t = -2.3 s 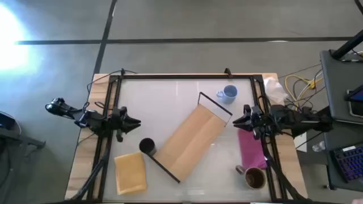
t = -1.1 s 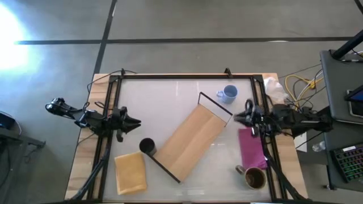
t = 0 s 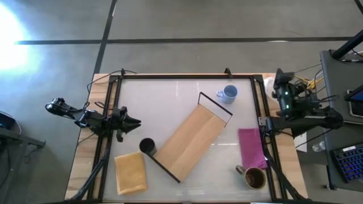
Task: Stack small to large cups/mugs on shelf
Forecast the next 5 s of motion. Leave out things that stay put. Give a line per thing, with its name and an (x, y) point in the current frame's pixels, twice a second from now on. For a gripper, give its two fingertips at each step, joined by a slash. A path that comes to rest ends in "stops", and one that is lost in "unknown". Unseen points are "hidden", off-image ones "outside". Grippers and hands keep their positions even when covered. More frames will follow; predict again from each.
light blue mug: (228, 94) (228, 94) (228, 94) (228, 94) (228, 94) (228, 94) (228, 94) (228, 94) (229, 88) (219, 76) (202, 98)
robot's right gripper: (278, 69)/(277, 70) (267, 61)/(266, 62) (245, 56)/(246, 56) (241, 60)/(243, 60) (230, 77)/(232, 77) (234, 94)/(240, 92) (234, 92)/(241, 90) (234, 91)/(238, 91) (236, 87)/(236, 87) (235, 66)/(235, 66) (218, 99)/(218, 99)

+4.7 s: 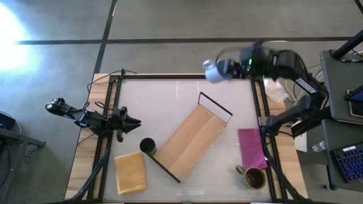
light blue mug: (214, 72) (199, 109) (199, 126) (201, 124) (203, 122) stops
robot's right gripper: (228, 72)/(228, 72) (211, 113)/(211, 113) (214, 129)/(214, 129) (212, 125)/(212, 125) (214, 122)/(214, 122) (212, 123)/(212, 123) (210, 121)/(214, 122) (228, 139)/(234, 138) (261, 165)/(267, 162) (264, 169)/(269, 165) (261, 168)/(265, 164)

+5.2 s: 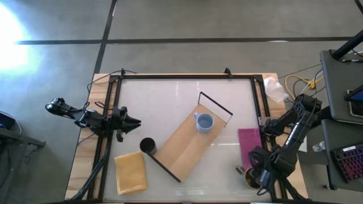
large brown mug: (253, 177) (253, 177) (253, 177) (253, 177) (253, 177) (251, 176) (241, 169) (229, 160) (208, 143) (194, 139) (191, 137)
robot's right gripper: (261, 167)/(266, 162) (260, 160)/(265, 156) (259, 170)/(262, 165) (260, 175)/(264, 170) (258, 175)/(262, 169) (259, 173)/(261, 170) (256, 173)/(256, 173) (236, 152)/(237, 152) (212, 137)/(213, 136) (197, 131)/(197, 130) (197, 132)/(197, 131)

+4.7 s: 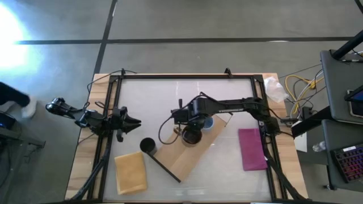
robot's left gripper: (141, 122)/(141, 124) (141, 122)/(141, 124) (141, 122)/(141, 124) (141, 122)/(141, 124) (141, 120)/(141, 122) (129, 101)/(128, 102) (138, 113)/(138, 114) (147, 132)/(148, 135) (148, 137)/(149, 140) stops
robot's right gripper: (195, 130)/(195, 129) (196, 132)/(196, 131) (196, 133)/(198, 130) (196, 122)/(198, 118) (189, 112)/(191, 108) (192, 112)/(194, 109) (207, 107)/(210, 102) (213, 99)/(219, 92) (225, 92)/(232, 86) (228, 96)/(235, 90) (229, 97)/(236, 91)

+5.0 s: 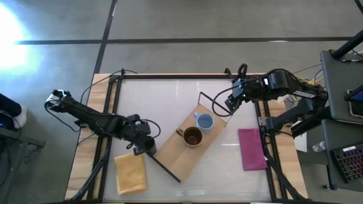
black cup: (148, 147) (147, 151) (145, 155) (144, 157) stops
robot's left gripper: (148, 137)/(149, 140) (147, 139)/(148, 141) (148, 141)/(148, 144) (145, 150)/(145, 152) (149, 155)/(149, 157) (149, 155)/(149, 158) (146, 153)/(146, 155) (142, 145)/(142, 148) (143, 148)/(143, 150) (144, 149)/(144, 152) (142, 150)/(142, 150)

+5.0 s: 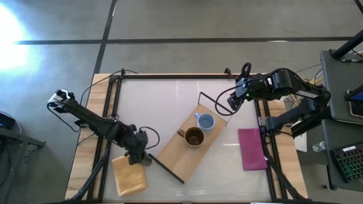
black cup: (143, 158) (153, 139) (165, 133) (176, 148) (179, 153) stops
robot's left gripper: (142, 150)/(142, 150) (137, 124)/(137, 124) (161, 125)/(161, 125) (171, 142)/(171, 142) (174, 147)/(174, 147) (174, 148)/(174, 148) stops
robot's right gripper: (231, 95)/(238, 89) (231, 95)/(238, 89) (228, 98)/(235, 92) (228, 99)/(235, 93) (228, 100)/(235, 93) (229, 103)/(235, 97) (229, 104)/(235, 97) (230, 103)/(236, 97) (231, 103)/(237, 96) stops

